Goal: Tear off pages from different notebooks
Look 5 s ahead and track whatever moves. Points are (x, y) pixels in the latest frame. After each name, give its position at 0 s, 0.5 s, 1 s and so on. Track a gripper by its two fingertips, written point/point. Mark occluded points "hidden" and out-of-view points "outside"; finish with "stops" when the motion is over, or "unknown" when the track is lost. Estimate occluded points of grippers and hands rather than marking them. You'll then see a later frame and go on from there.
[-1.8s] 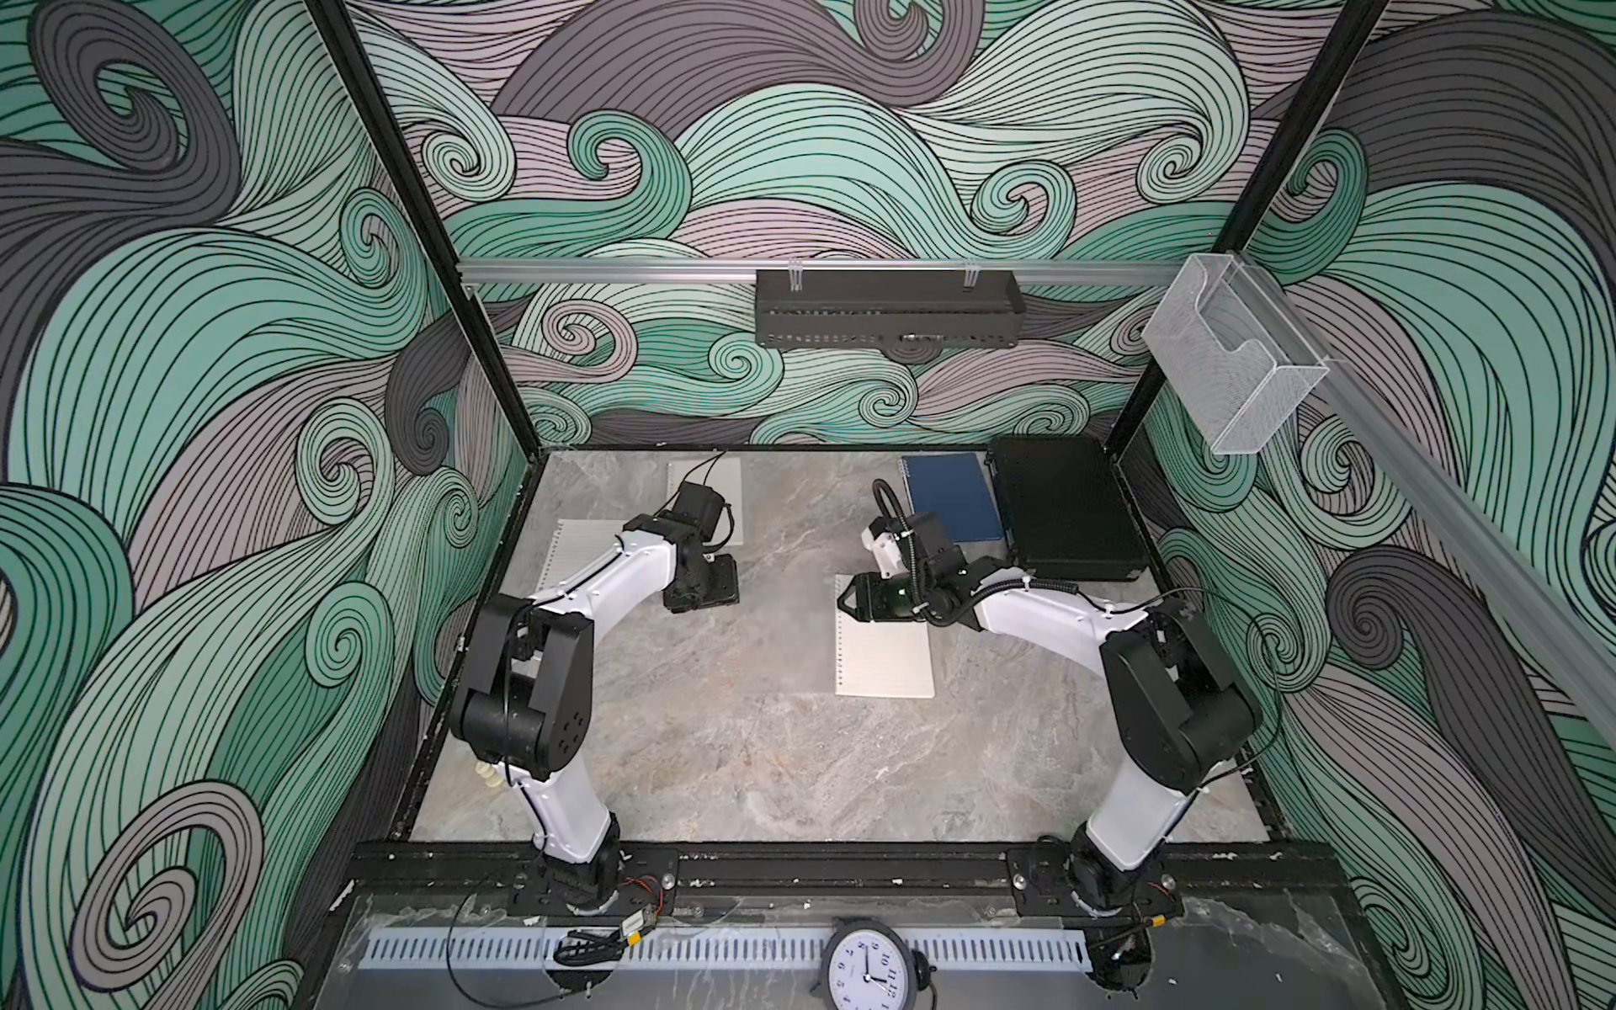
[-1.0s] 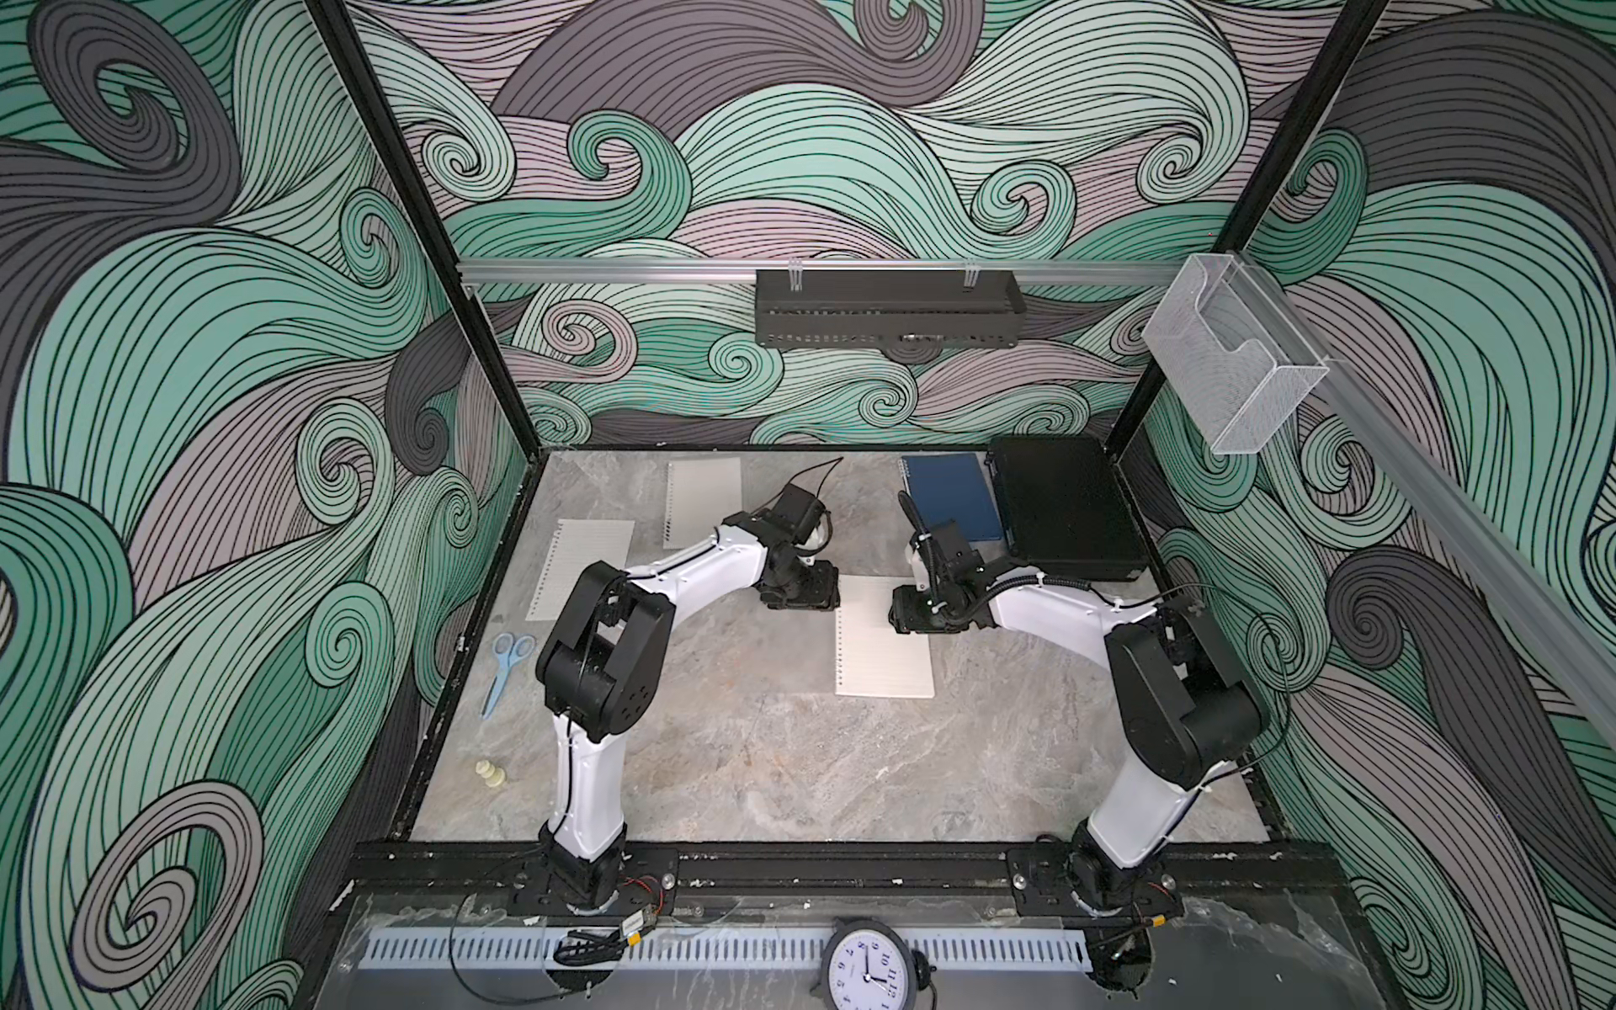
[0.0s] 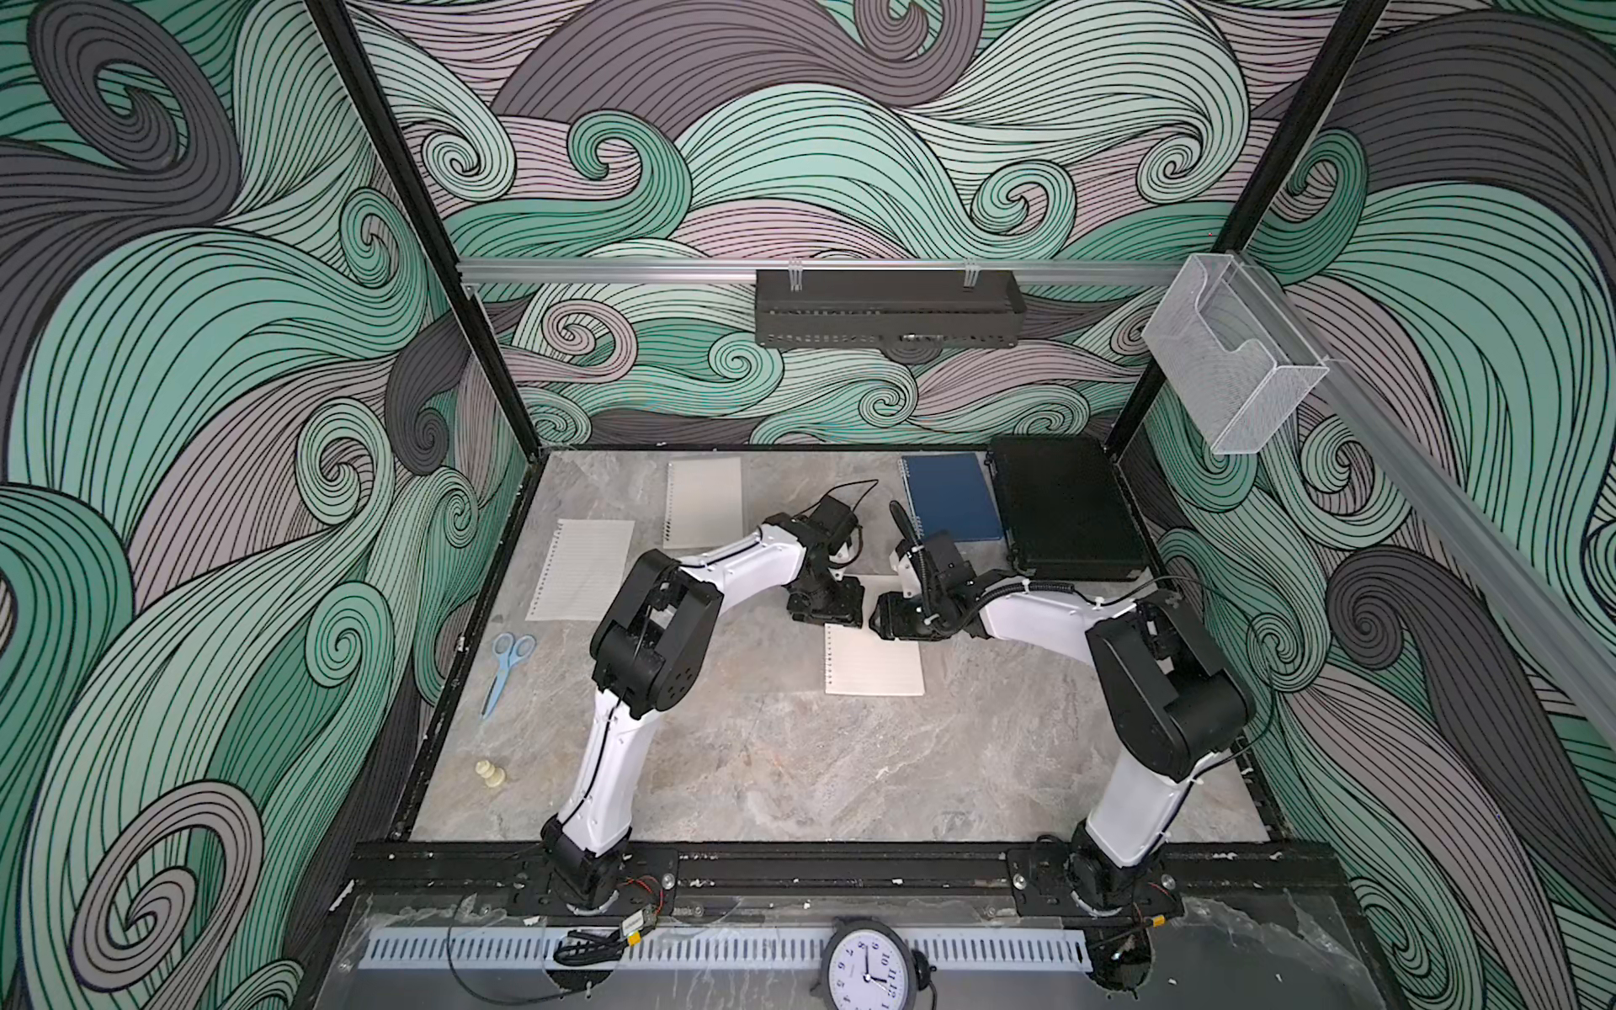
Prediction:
robot's left gripper: (828, 623)/(861, 626) (827, 624)/(858, 627) (825, 625)/(848, 628) (823, 625)/(838, 628) stops
robot's right gripper: (870, 626)/(897, 627) (862, 627)/(887, 629) (857, 627)/(882, 631) (855, 629)/(879, 632) (876, 624)/(901, 628) (893, 664)/(920, 671) (888, 667)/(914, 677) (886, 668)/(911, 680) (886, 665)/(911, 680) (882, 656)/(904, 675) (875, 645)/(896, 664)

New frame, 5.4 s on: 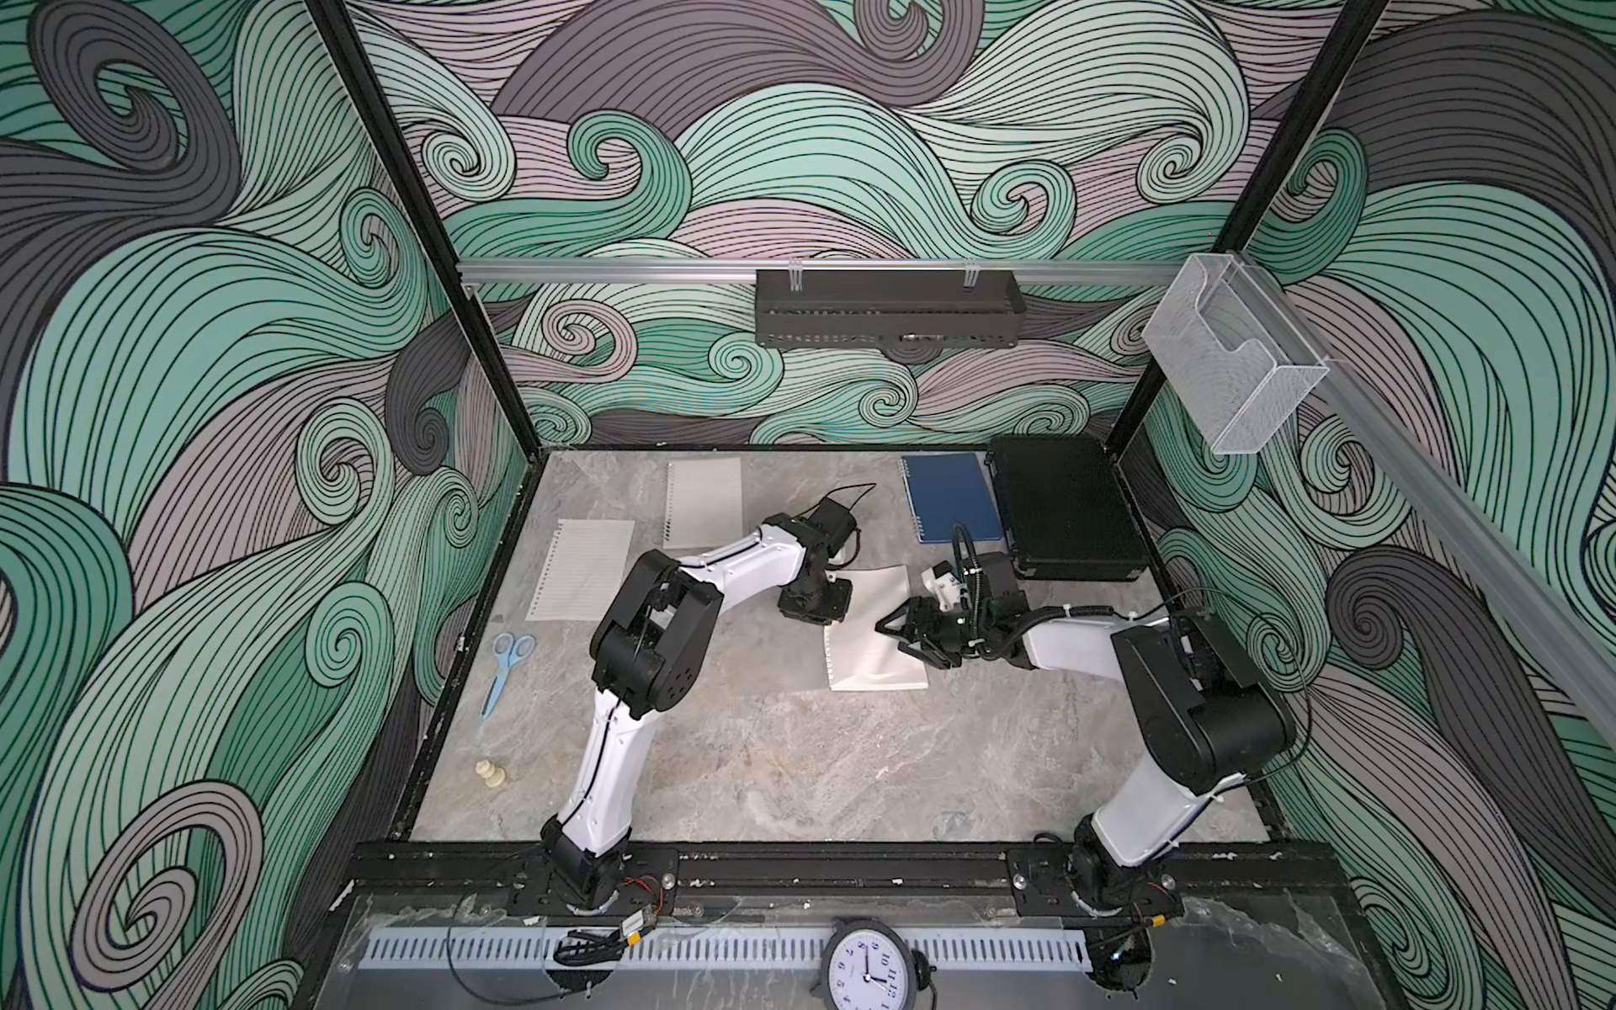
robot's left gripper: (825, 629)/(826, 629) (825, 629)/(826, 629) (827, 627)/(827, 627) (820, 623)/(843, 627) (827, 631)/(853, 634) (836, 643)/(861, 643) (837, 646)/(862, 646) (844, 649)/(869, 647) (836, 646)/(861, 645) (820, 603)/(847, 607) (796, 599)/(822, 605)
robot's right gripper: (878, 629)/(899, 647) (880, 616)/(902, 630) (880, 612)/(904, 622) (879, 609)/(901, 620) (884, 609)/(906, 619) (887, 594)/(905, 602) (892, 594)/(907, 601) (893, 584)/(903, 588) stops

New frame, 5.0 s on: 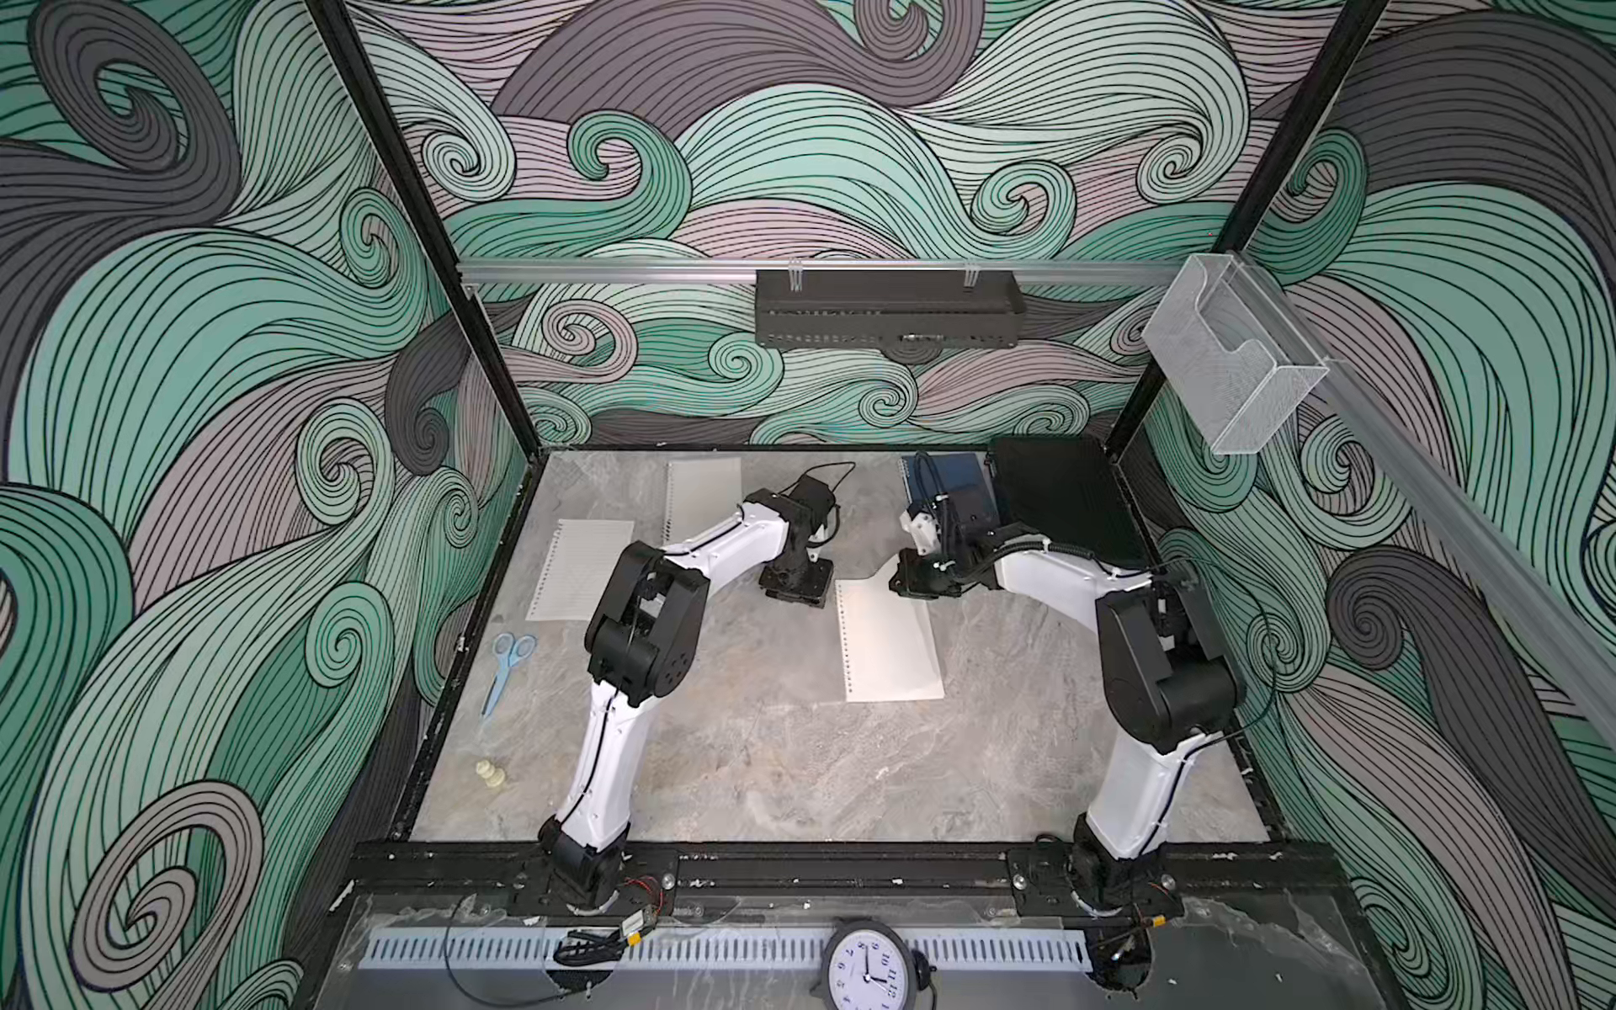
cream notebook page: (886, 634) (884, 634) (868, 636) (846, 638) (800, 695) (755, 765) (768, 742) (780, 719) (759, 692) (720, 663) (684, 689)
robot's left gripper: (796, 599)/(822, 605) (789, 591)/(815, 597) (786, 594)/(812, 600) (786, 594)/(810, 599) (787, 595)/(810, 599) (787, 595)/(810, 598) (785, 599)/(808, 602) (777, 588)/(800, 588) (740, 566)/(762, 559) (693, 516)/(718, 507) (678, 507)/(705, 497)
robot's right gripper: (891, 586)/(892, 586) (874, 588)/(876, 588) (860, 590)/(861, 590) (816, 633)/(816, 632) (803, 660)/(803, 658) (740, 761)/(740, 759) (746, 729)/(746, 728) (759, 686)/(759, 684) (756, 655)/(757, 654) (707, 628)/(707, 627) (689, 638)/(690, 637)

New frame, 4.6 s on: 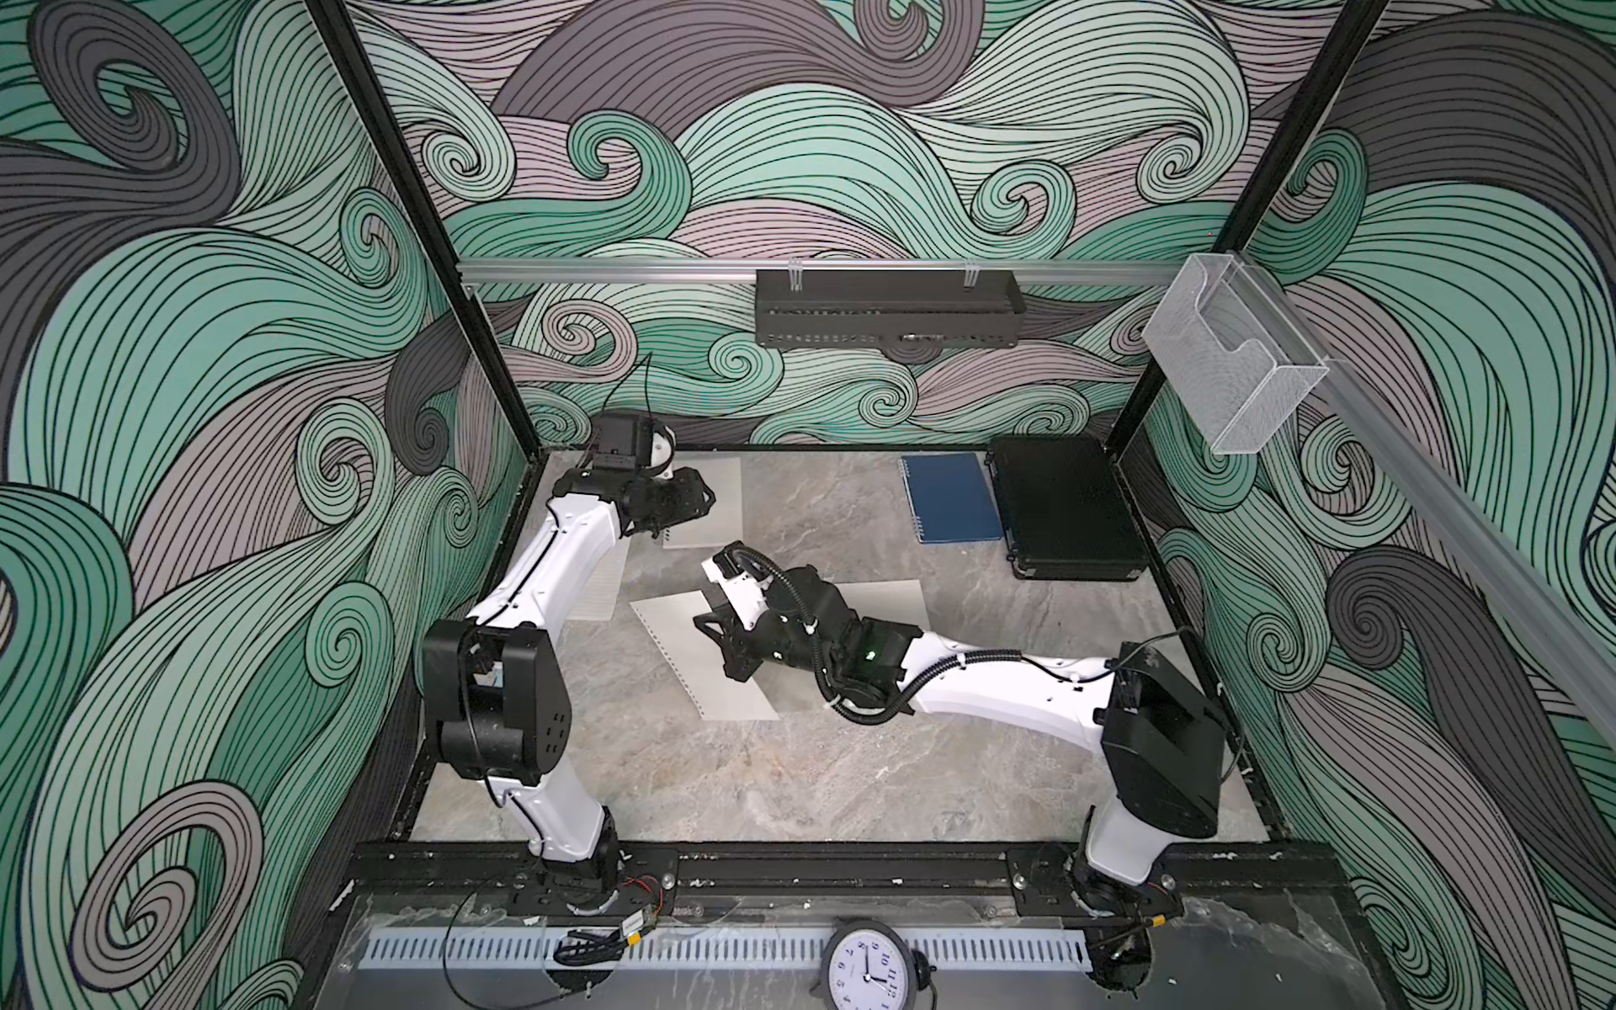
cream spiral notebook with clear cover: (889, 639) (889, 639) (889, 639) (889, 639) (889, 639) (889, 639) (889, 639) (889, 639) (885, 636) (868, 622) (851, 607)
cream notebook page: (704, 656) (679, 697) (621, 720) stops
robot's left gripper: (688, 508)/(714, 499) (679, 506)/(706, 496) (697, 516)/(723, 506) (699, 519)/(726, 509) (699, 521)/(726, 512) (704, 538)/(732, 531) (760, 542)/(785, 538) (808, 551)/(832, 549) (816, 580)/(838, 577) (778, 609)/(802, 607) (769, 636)/(793, 632)
robot's right gripper: (697, 620)/(699, 620) (690, 646)/(692, 646) (648, 668)/(650, 668) (628, 672)/(650, 674) (647, 661)/(678, 660) (717, 668)/(749, 661) (778, 678)/(813, 671) (858, 698)/(900, 704) (875, 688)/(916, 700) (876, 628)/(915, 641) (868, 587)/(903, 600)

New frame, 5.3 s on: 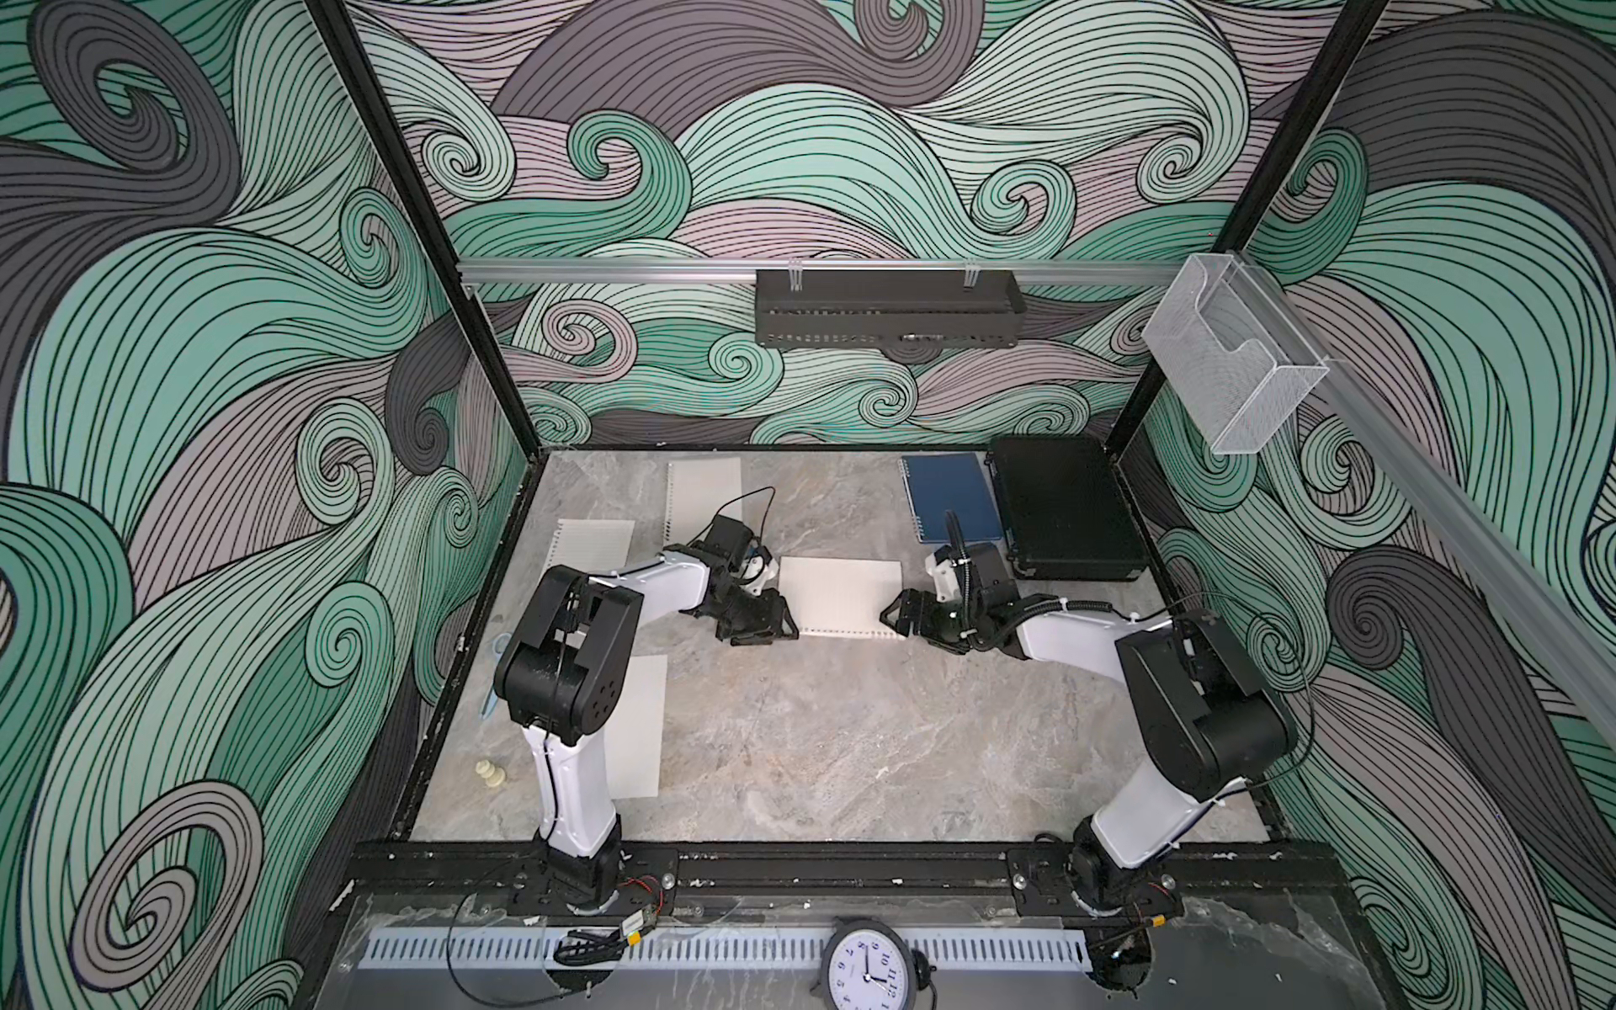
robot's left gripper: (772, 643)/(796, 638) (774, 657)/(797, 651) (780, 671)/(802, 663) (780, 666)/(802, 658) (789, 627)/(811, 619) (784, 582)/(809, 578) (772, 572)/(799, 569) (774, 582)/(801, 578) (792, 629)/(818, 623) (794, 630)/(820, 624) (779, 569)/(803, 562)
robot's right gripper: (881, 617)/(918, 631) (885, 644)/(919, 660) (880, 652)/(910, 670) (882, 645)/(909, 663) (884, 625)/(912, 639) (878, 595)/(907, 608) (882, 567)/(912, 580) (888, 578)/(923, 589) (892, 607)/(928, 619) (872, 621)/(907, 629) (827, 628)/(861, 631)

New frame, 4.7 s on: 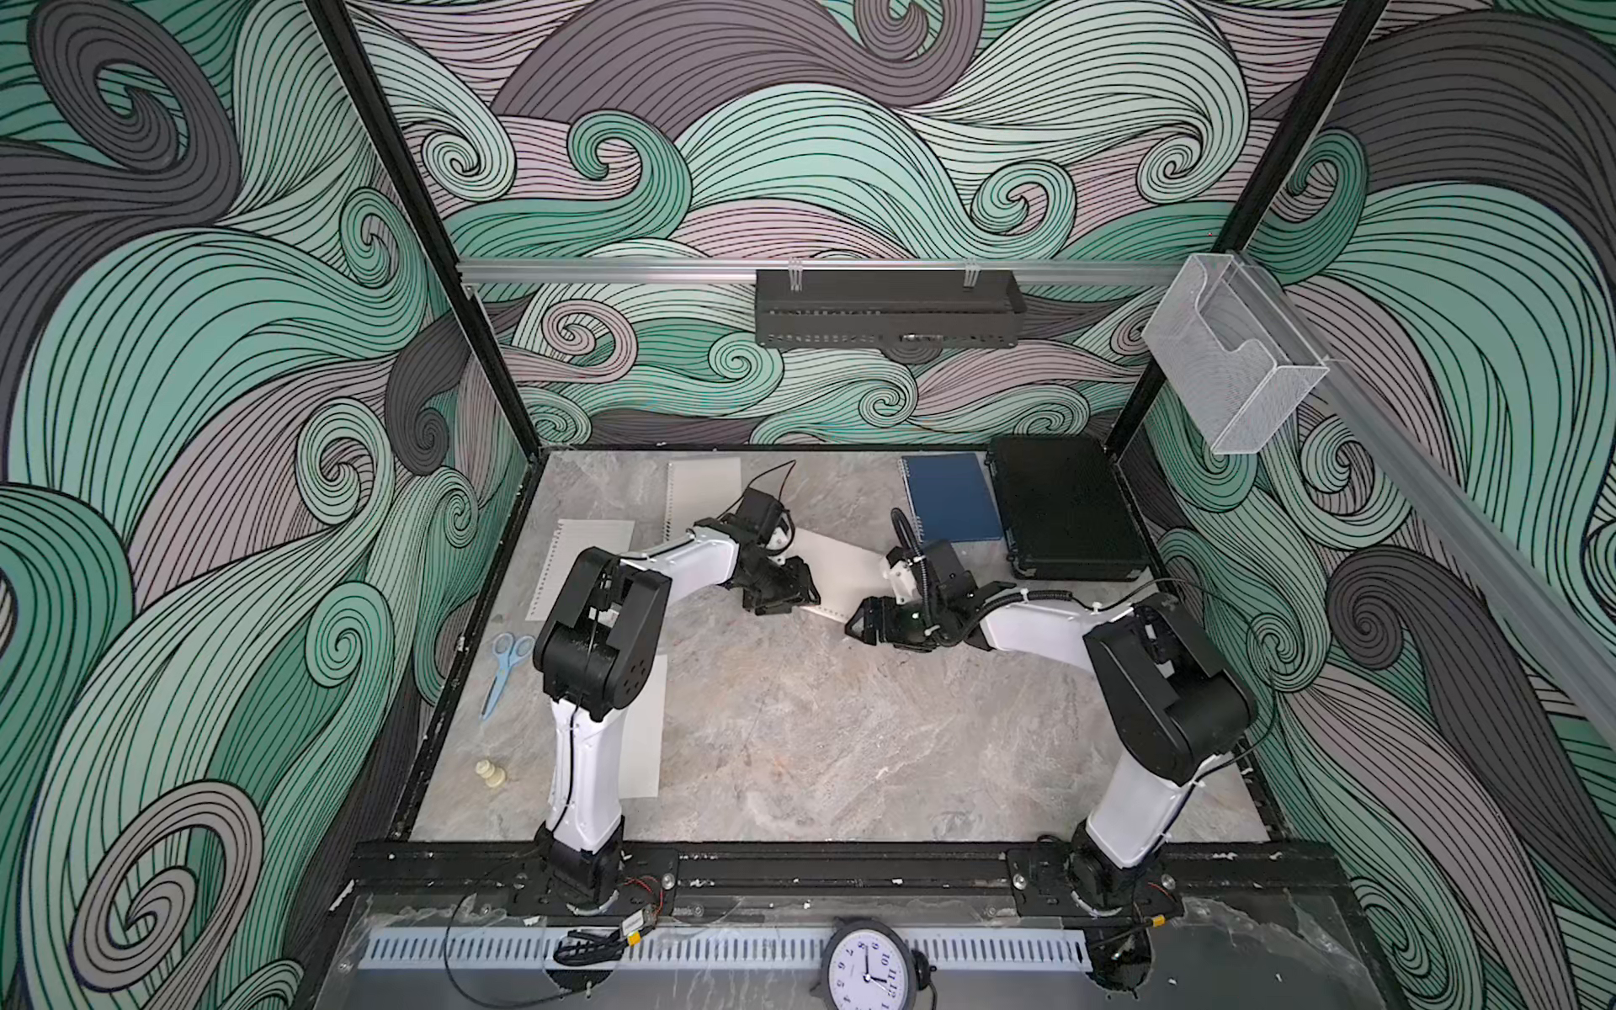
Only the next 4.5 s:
cream spiral notebook with clear cover: (841, 578) (839, 571) (842, 568) (843, 566) (829, 555) stops
robot's left gripper: (791, 609)/(817, 602) (776, 574)/(800, 567) (802, 618)/(829, 612) (817, 605)/(842, 598) (789, 569)/(810, 561) (776, 550)/(796, 542) (754, 566)/(783, 559) (777, 600)/(810, 600) (772, 610)/(799, 613) (778, 595)/(798, 598)
robot's right gripper: (847, 630)/(883, 636) (845, 612)/(880, 615) (863, 570)/(900, 567) (873, 576)/(907, 574) (848, 556)/(874, 560) (832, 535)/(856, 542) (842, 557)/(871, 563) (865, 593)/(897, 592) (858, 610)/(889, 603) (849, 598)/(879, 593)

